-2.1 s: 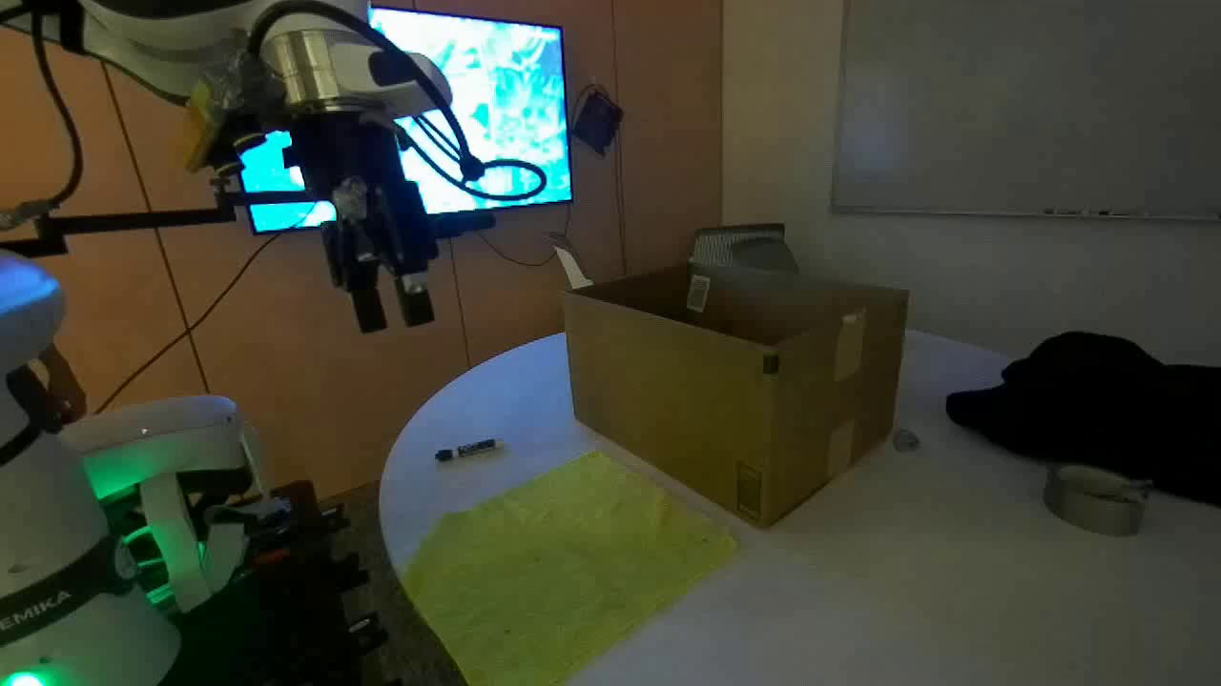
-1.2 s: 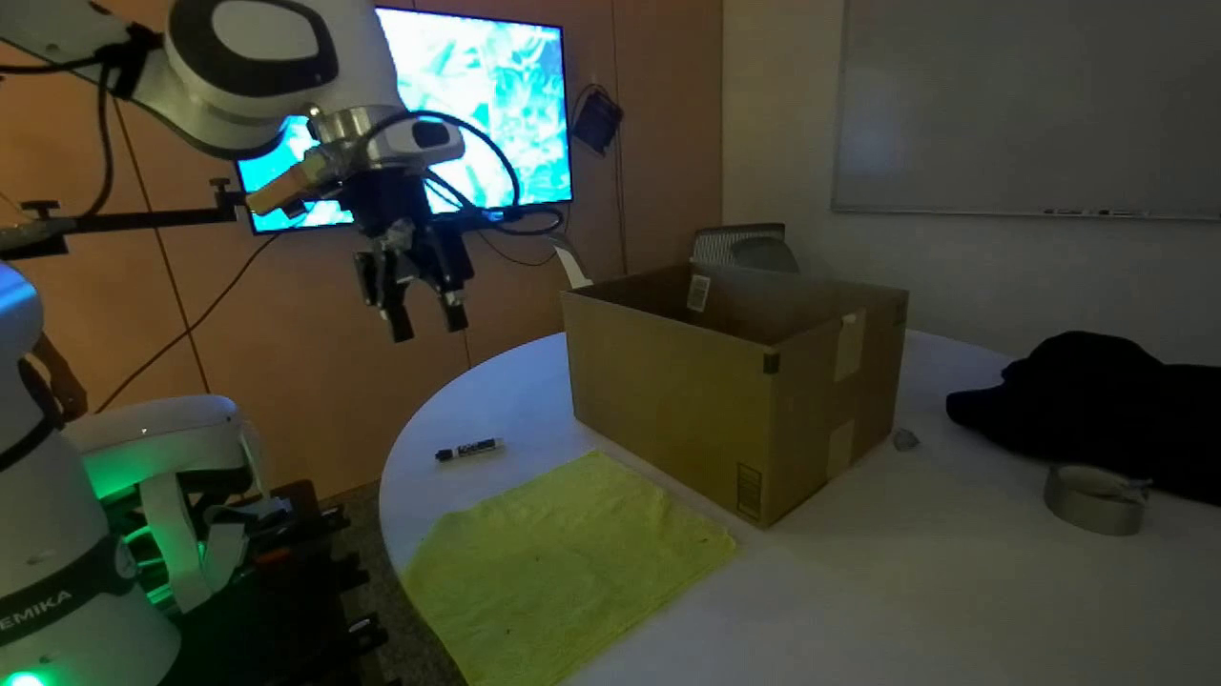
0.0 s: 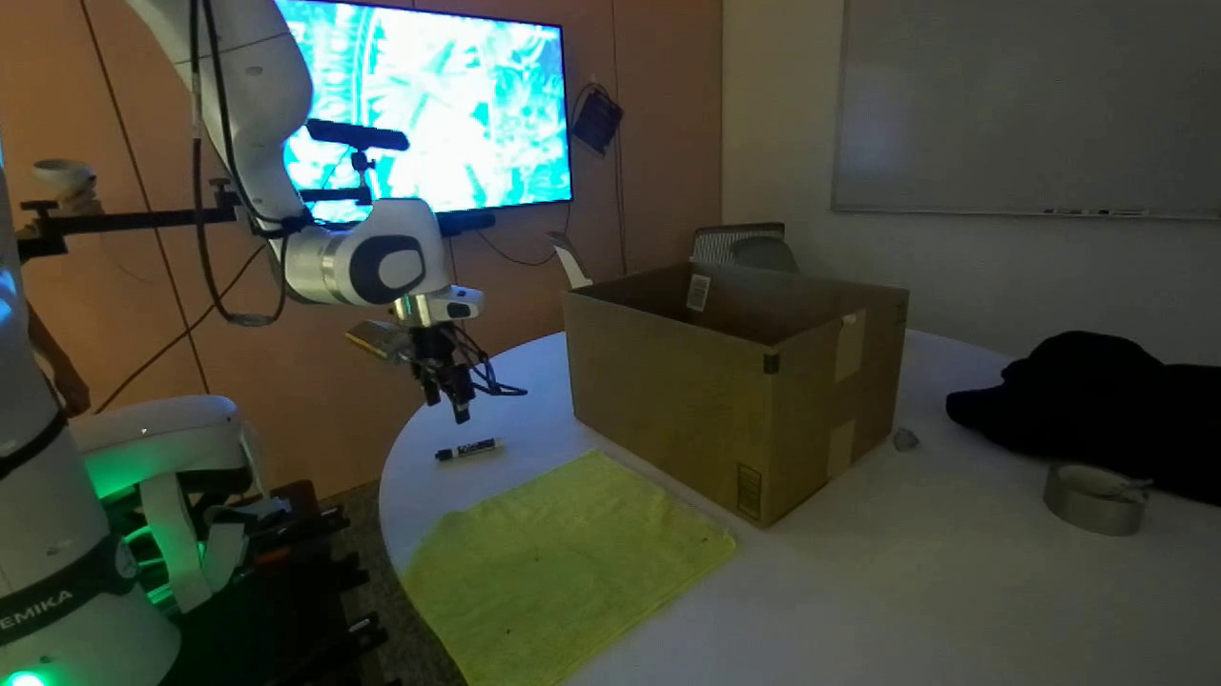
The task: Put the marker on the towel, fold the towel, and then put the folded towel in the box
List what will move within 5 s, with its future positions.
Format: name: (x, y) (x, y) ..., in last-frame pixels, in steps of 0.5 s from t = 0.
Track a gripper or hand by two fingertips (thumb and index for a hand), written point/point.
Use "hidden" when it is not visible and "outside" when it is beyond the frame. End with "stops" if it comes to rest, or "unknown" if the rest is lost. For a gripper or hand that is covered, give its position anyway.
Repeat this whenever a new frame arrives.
black and white marker: (467, 450) (467, 450) (467, 450) (470, 451) (479, 456) (487, 460) (500, 478) (521, 516) (536, 543) stops
human hand on the left: (78, 185)/(97, 200) (92, 200)/(113, 211) (96, 213)/(117, 225) (92, 219)/(113, 231) outside outside outside outside outside outside outside
gripper: (463, 420)/(435, 404) (468, 439)/(444, 421) (478, 457)/(454, 440) (481, 459)/(460, 445) (469, 455)/(461, 452) (471, 455)/(463, 454) (518, 488)/(508, 489) (544, 532)/(536, 532) (542, 549)/(531, 548) (553, 534)/(525, 532) (533, 502)/(500, 501)

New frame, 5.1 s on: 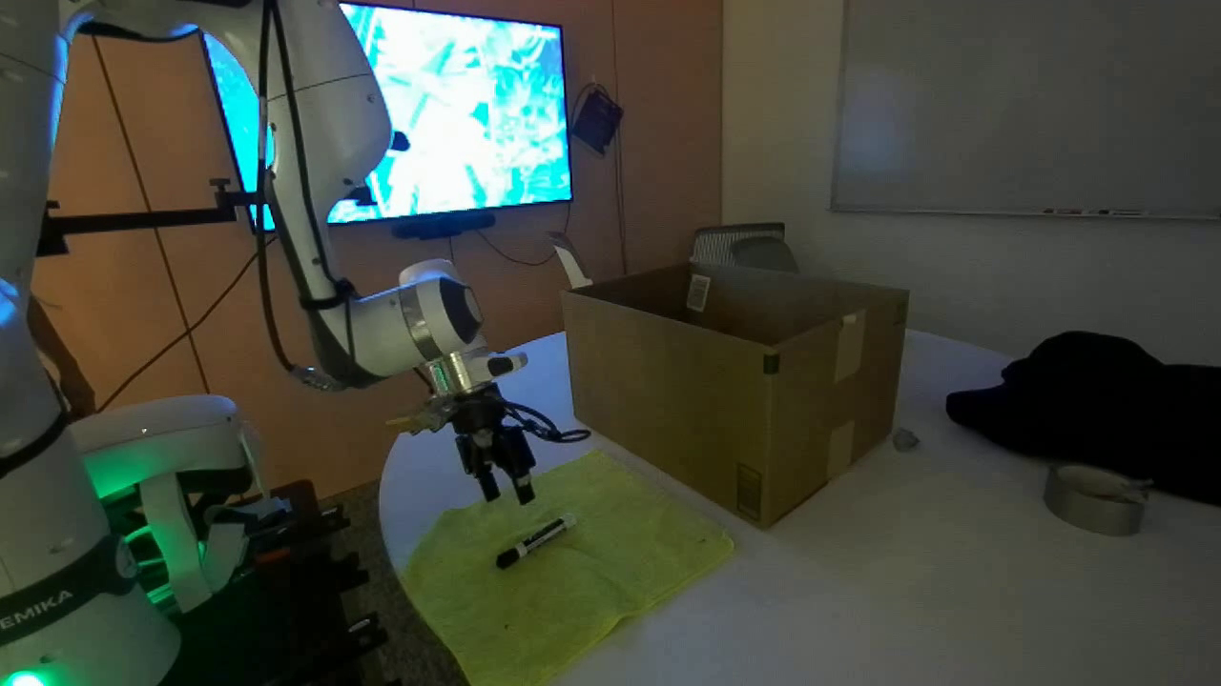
human hand on the right: (73, 406)/(84, 419) (73, 406)/(84, 419) (73, 406)/(84, 419) (73, 406)/(84, 419) (73, 406)/(85, 418) (74, 406)/(86, 417) (73, 406)/(84, 417) (52, 413)/(66, 425) (26, 421)/(44, 435) stops
gripper: (528, 500)/(496, 499) (501, 500)/(464, 494) (500, 521)/(462, 512) (494, 529)/(477, 524) (494, 524)/(493, 524) (508, 515)/(507, 514) (522, 544)/(515, 539) (536, 576)/(510, 552) (587, 615)/(541, 579) (617, 645)/(559, 609) (632, 642)/(584, 613)

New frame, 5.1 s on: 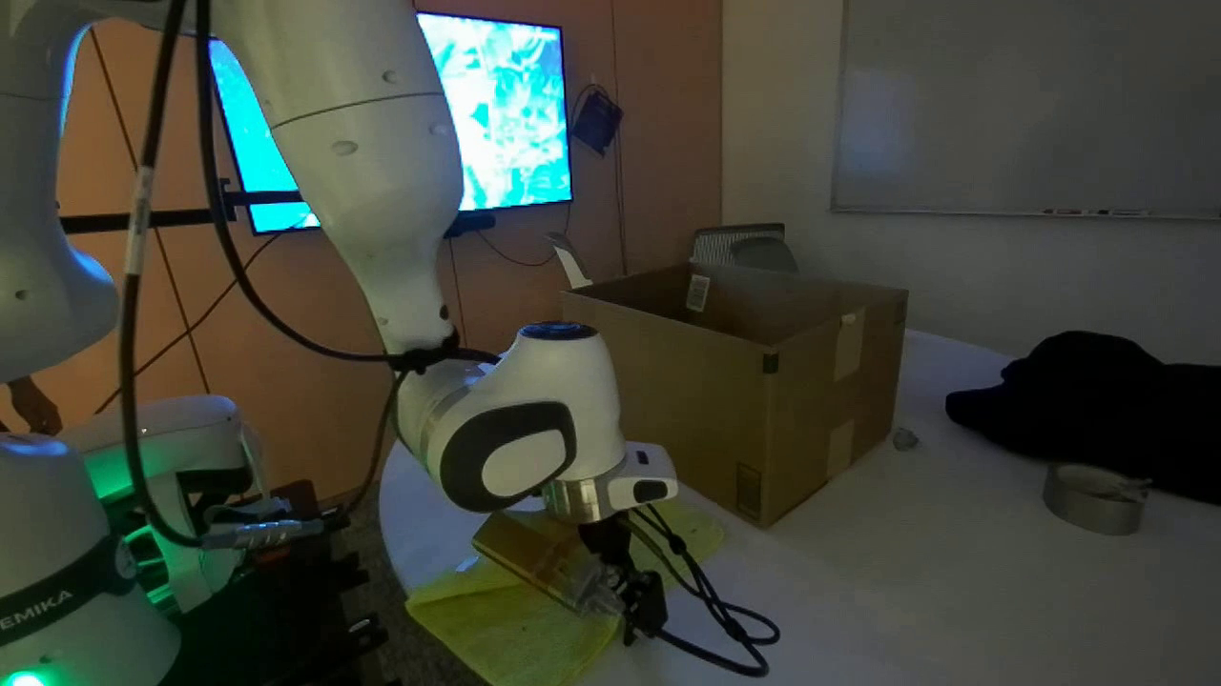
yellow towel: (553, 587) (568, 595) (559, 595) (548, 578) (537, 562) (529, 549) (530, 549) (530, 549) (537, 551) (556, 559) (594, 557)
gripper: (633, 642)/(590, 615) (628, 619)/(619, 615) (622, 580)/(616, 578) (575, 534)/(569, 534) (524, 521)/(518, 522) (537, 511)/(500, 519) (566, 491)/(505, 507) (570, 503)/(508, 521) (584, 527)/(523, 545) (596, 539)/(549, 553) (615, 538)/(599, 542)

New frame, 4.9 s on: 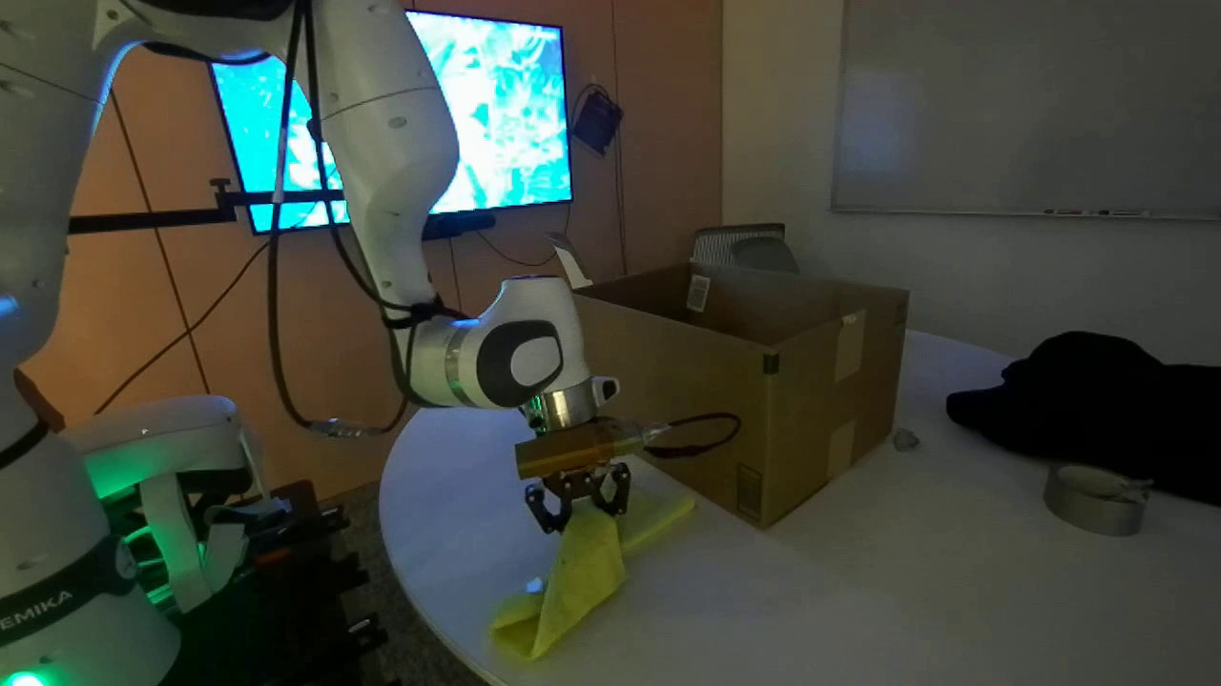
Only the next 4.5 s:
yellow towel: (578, 570) (637, 523) (674, 377) (694, 302) (709, 254) (714, 295) hidden hidden hidden hidden
human hand on the right: (34, 419)/(52, 433) (59, 414)/(80, 424) (136, 400)/(159, 406) (150, 397)/(173, 403) (153, 396)/(175, 402) outside (161, 394)/(185, 402) (163, 394)/(186, 402) (155, 396)/(178, 403) (139, 399)/(160, 405)
gripper: (603, 542)/(581, 549) (661, 490)/(649, 493) (708, 342)/(696, 346) (718, 230)/(709, 234) (735, 223)/(727, 226) (735, 280)/(723, 284) (752, 281)/(711, 295) (758, 250)/(702, 270) (712, 239)/(650, 256) (608, 264)/(548, 272)

